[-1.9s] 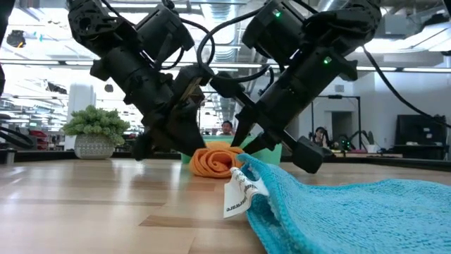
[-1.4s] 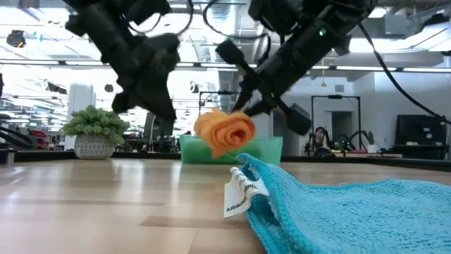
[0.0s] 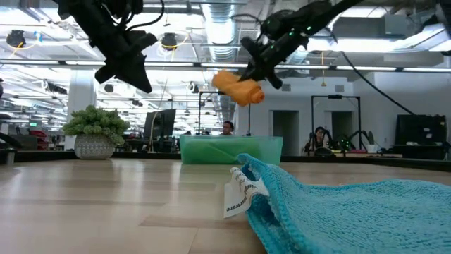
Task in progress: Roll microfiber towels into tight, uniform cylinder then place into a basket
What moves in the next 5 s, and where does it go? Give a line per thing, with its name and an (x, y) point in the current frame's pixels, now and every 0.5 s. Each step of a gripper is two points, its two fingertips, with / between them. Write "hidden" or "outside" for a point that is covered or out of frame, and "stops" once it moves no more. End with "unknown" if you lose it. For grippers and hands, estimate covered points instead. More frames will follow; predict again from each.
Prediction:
rolled orange towel: (238, 87) (230, 108) (223, 121) (221, 128) (218, 135) (217, 136) (216, 137) (216, 137) (216, 137) hidden (218, 138)
robot's right gripper: (238, 79)/(239, 80) (226, 96)/(226, 96) (223, 114)/(223, 115) (222, 125)/(223, 125) (221, 134)/(221, 134) (216, 132)/(216, 133) (218, 130)/(220, 131) (200, 99)/(205, 103) (194, 125)/(198, 127) (200, 136)/(204, 138) (196, 125)/(200, 127)

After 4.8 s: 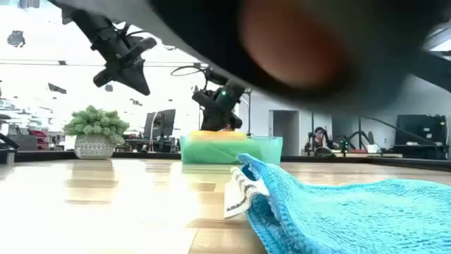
blue microfiber towel: (354, 210) (354, 210) (354, 210) (354, 210) (354, 210) (354, 210) (354, 210) (354, 210) (355, 211) (357, 212) (328, 208)
robot's left gripper: (148, 93)/(148, 93) (148, 93)/(148, 93) (148, 93)/(148, 93) (148, 81)/(148, 81) (145, 57)/(145, 57) (142, 46)/(142, 46) (145, 46)/(145, 46) stops
robot's right gripper: (199, 133)/(203, 135) (207, 114)/(211, 117) (228, 76)/(231, 79) (223, 60)/(226, 64) (229, 46)/(233, 49) (259, 33)/(263, 35) (337, 35)/(342, 40) outside outside outside (437, 195)/outside

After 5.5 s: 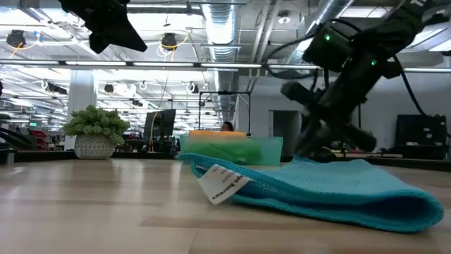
blue microfiber towel: (313, 190) (313, 190) (313, 190) (313, 190) (314, 190) (308, 190) (299, 190) (288, 190) (278, 190) (273, 190) (273, 190)
robot's left gripper: (145, 49)/(145, 49) (181, 45)/(181, 45) (242, 52)/(242, 52) (292, 104)/(292, 104) (298, 173)/(298, 173) (280, 192)/(280, 192) (219, 183)/(219, 183) (206, 143)/(206, 143) (184, 56)/(184, 56) (158, 0)/outside (191, 8)/outside
robot's right gripper: (294, 152)/(300, 157) (290, 96)/(294, 102) (303, 57)/(306, 64) (309, 49)/(311, 53) (311, 47)/(312, 50) (315, 55)/(316, 58) (316, 57)/(318, 60) (322, 53)/(323, 56) outside outside outside

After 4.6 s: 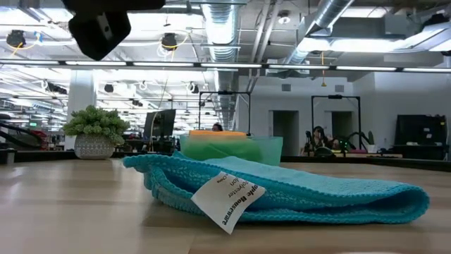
blue microfiber towel: (273, 190) (273, 190) (273, 190) (274, 190) (275, 190) (259, 189) (236, 186) (233, 180) (230, 174) (225, 171) (210, 168)
robot's left gripper: (164, 3)/(164, 0) (193, 12)/outside (184, 28)/outside (178, 28)/outside (176, 31)/(177, 3) (166, 52)/(165, 29) (151, 47)/(146, 21) (122, 69)/(97, 36) (160, 68)/(130, 20) (187, 64)/(157, 22) (203, 78)/(174, 48)
robot's right gripper: outside outside outside/(399, 27) (444, 108)/(367, 100) outside/(361, 186) (380, 219)/(350, 206) (354, 198)/(351, 198) (335, 189)/(336, 192) (334, 190)/(336, 192) (322, 185)/(324, 187) (299, 162)/(301, 163)

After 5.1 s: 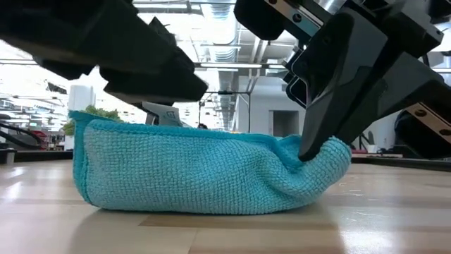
blue microfiber towel: (208, 167) (210, 174) (216, 174) (221, 175) (225, 176) (227, 176) (228, 176) (232, 177) (236, 186) stops
robot's left gripper: (201, 85)/(172, 57) (214, 148)/(193, 141) (216, 200)/(205, 204) (213, 202)/(203, 206) (211, 205)/(201, 208) (215, 202)/(208, 201) (217, 202)/(210, 199) (225, 197)/(221, 193) (228, 195)/(226, 190) (222, 200)/(218, 196) (219, 203)/(215, 198)
robot's right gripper: (297, 162)/(300, 163) (288, 162)/(291, 164) (312, 177)/(323, 186) (290, 131)/(302, 146) (296, 84)/(321, 125) (342, 3)/(321, 49) (316, 71)/(296, 98) (294, 93)/(281, 116) (325, 198)/(310, 207) (304, 181)/(300, 190) (362, 70)/(345, 94)

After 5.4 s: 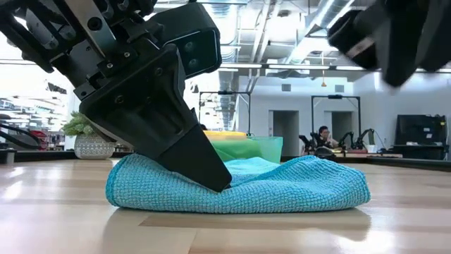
blue microfiber towel: (237, 185) (233, 186) (229, 186) (225, 186) (221, 186) (219, 185) (213, 186) (198, 176) (199, 178) (210, 180) (221, 181)
robot's left gripper: (217, 205)/(215, 199) (207, 212)/(202, 205) (204, 216)/(197, 210) (210, 212)/(206, 206) (206, 216)/(200, 210) (187, 184)/(178, 176) (143, 167)/(119, 157) (102, 109)/(45, 85) (83, 134)/(9, 131) (92, 156)/(20, 158) (130, 207)/(88, 220)
robot's right gripper: (423, 71)/(385, 86) (419, 197)/(330, 172) outside/(369, 173) (403, 184)/(327, 167) (340, 206)/(305, 194) (341, 211)/(337, 210) (335, 191)/(334, 192) (311, 156)/(312, 159) (307, 155)/(308, 156) (306, 155)/(307, 157) (301, 156)/(302, 157)

